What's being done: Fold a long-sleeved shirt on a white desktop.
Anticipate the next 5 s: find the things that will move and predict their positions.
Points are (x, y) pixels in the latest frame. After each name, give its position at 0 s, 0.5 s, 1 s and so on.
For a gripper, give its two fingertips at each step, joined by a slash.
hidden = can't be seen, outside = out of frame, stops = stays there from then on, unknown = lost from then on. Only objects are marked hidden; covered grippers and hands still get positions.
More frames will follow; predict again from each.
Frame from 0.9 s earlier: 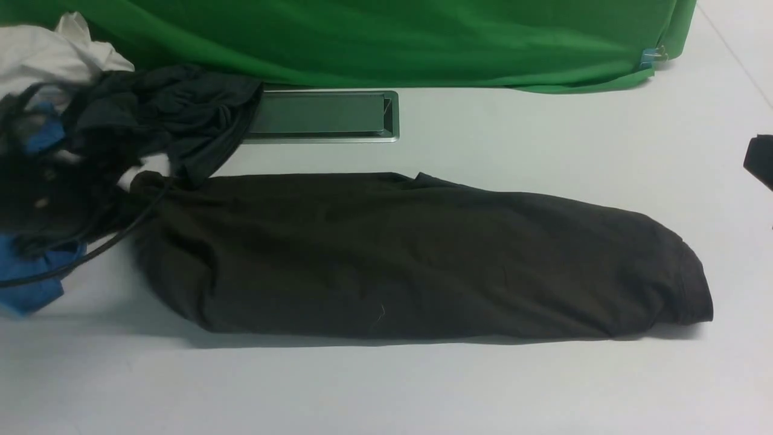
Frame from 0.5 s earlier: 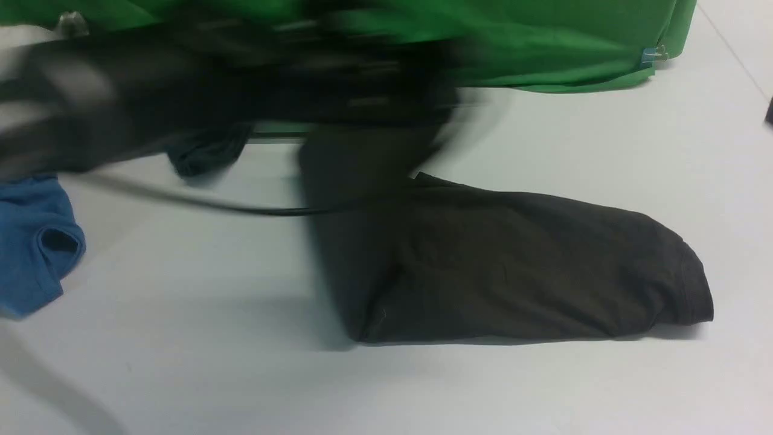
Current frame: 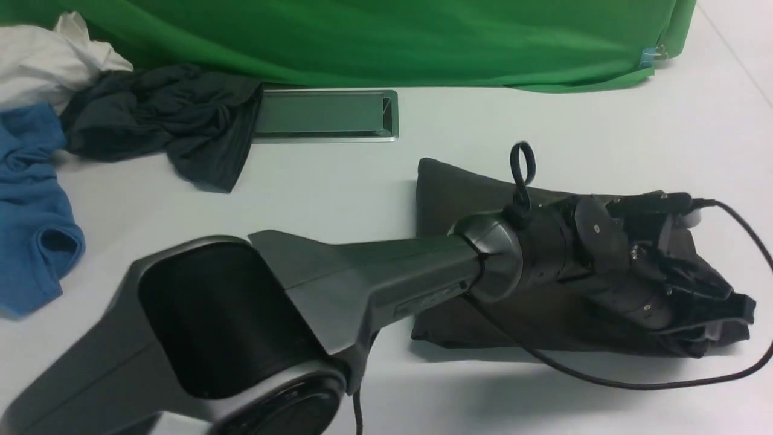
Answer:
robot's left gripper: (705, 327)/(729, 330) (562, 113)/(636, 144) (299, 101)/(306, 104) (188, 363)/(190, 364) (166, 360)/(168, 361) outside (71, 380)/(73, 381) (67, 375)/(70, 375) stops

